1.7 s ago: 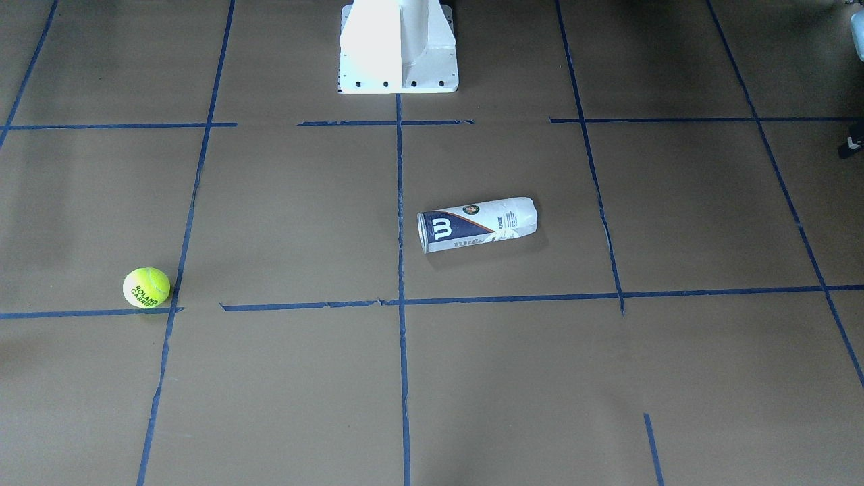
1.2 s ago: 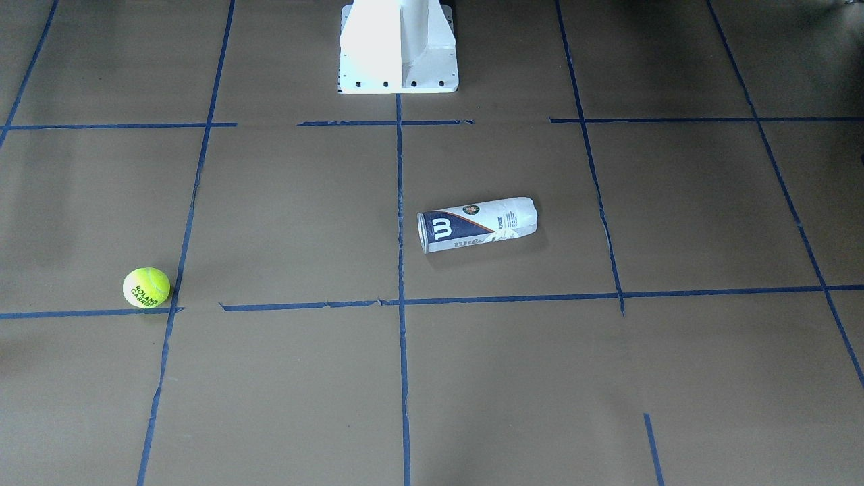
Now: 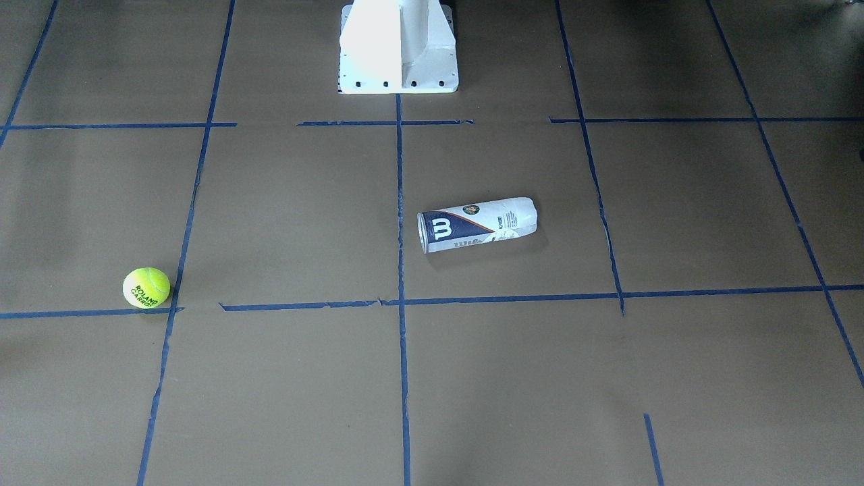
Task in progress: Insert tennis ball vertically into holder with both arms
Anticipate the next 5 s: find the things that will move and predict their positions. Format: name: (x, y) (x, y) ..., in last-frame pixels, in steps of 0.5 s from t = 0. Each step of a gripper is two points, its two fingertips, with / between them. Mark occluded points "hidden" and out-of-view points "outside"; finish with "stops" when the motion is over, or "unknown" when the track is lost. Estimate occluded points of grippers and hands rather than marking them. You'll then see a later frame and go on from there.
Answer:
robot's left gripper: outside/(863, 157) outside/(854, 159) (852, 193)/(799, 173) (753, 201)/(704, 165) (599, 194)/(566, 150) (496, 190)/(474, 150) (453, 220)/(438, 180) (437, 233)/(429, 193) (436, 229)/(432, 191) (433, 237)/(428, 201) (437, 243)/(429, 208)

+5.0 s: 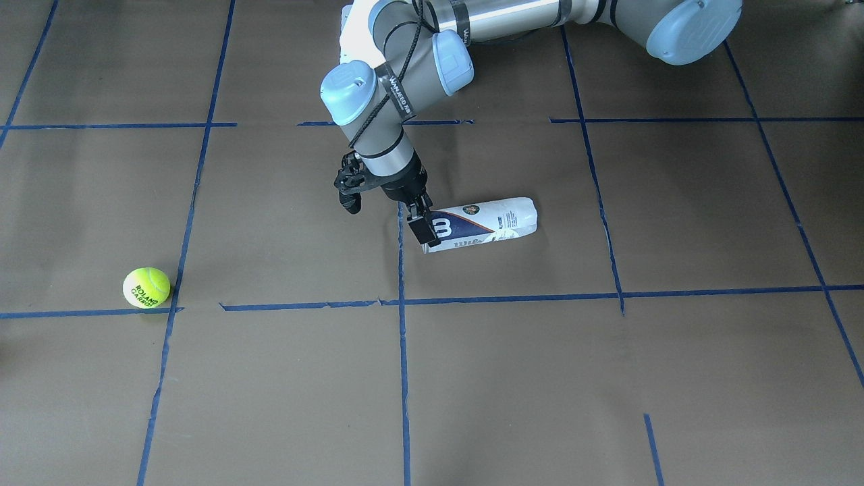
white and blue tennis ball can: (478, 224) (477, 225) (475, 225) (474, 225) (451, 217) (425, 207) (401, 198) (399, 192) (396, 186) (392, 180) (393, 179)
robot's left gripper: (436, 243)/(429, 208) (438, 251)/(431, 216) (447, 255)/(439, 220) (442, 254)/(436, 225) (413, 253)/(402, 229) (387, 245)/(361, 219) (403, 221)/(375, 189) (413, 202)/(386, 174) (404, 192)/(377, 167) (392, 187)/(367, 162) (392, 179)/(367, 156)
robot's right gripper: outside outside outside outside outside outside outside (18, 218)/outside (74, 234)/(9, 259) (109, 245)/(47, 269) (122, 252)/(61, 276)

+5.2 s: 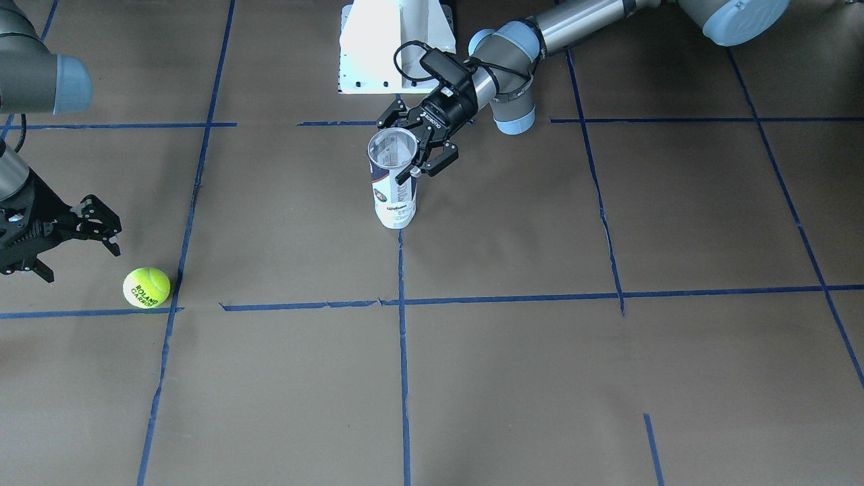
yellow tennis ball: (146, 288) (146, 288) (146, 288) (151, 281) (157, 273) (163, 266) (222, 230) (294, 186) (366, 142) (391, 156) (393, 199)
robot's right gripper: (123, 252)/(63, 276) (126, 252)/(67, 276) (149, 260)/(93, 284) (174, 272)/(123, 296) (179, 282)/(132, 306) (186, 272)/(151, 291) (313, 185)/(277, 201) (404, 135)/(368, 151) (420, 127)/(383, 144) (426, 118)/(375, 143) (423, 117)/(372, 142)

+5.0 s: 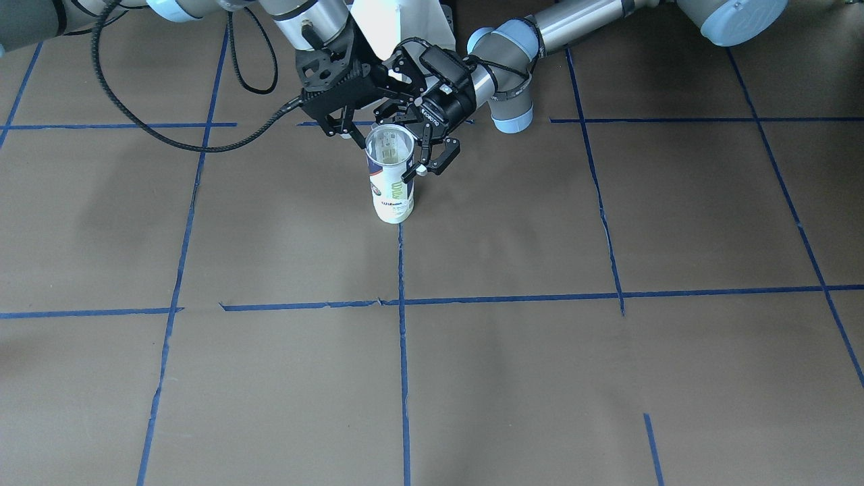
yellow tennis ball: hidden hidden hidden hidden hidden hidden hidden hidden hidden (240, 188) (343, 139)
robot's right gripper: (419, 120)/(367, 144) (273, 211)/(213, 227) (58, 334)/outside outside outside outside outside outside (30, 339)/outside (260, 198)/(217, 202) (383, 137)/(343, 143)

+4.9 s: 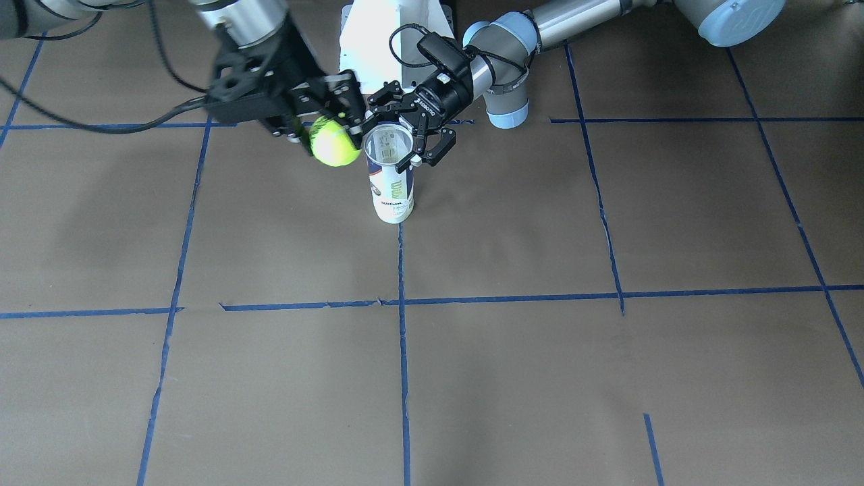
yellow tennis ball: (335, 140) (363, 137) (392, 133) (394, 154) (393, 178) stops
robot's left gripper: (394, 170)/(359, 137) (397, 172)/(361, 138) (398, 172)/(362, 139) (398, 172)/(362, 138) (398, 172)/(362, 138) (398, 156)/(360, 120) (432, 139)/(386, 100) (549, 229)/(483, 203) (705, 322)/(631, 308) outside/(805, 291) outside
robot's right gripper: (360, 145)/(320, 151) (414, 141)/(375, 146) (419, 136)/(380, 142) (408, 131)/(369, 137) (413, 125)/(358, 134) (386, 129)/(330, 138) (319, 166)/(261, 172) (169, 229)/(104, 232) (18, 262)/outside outside outside

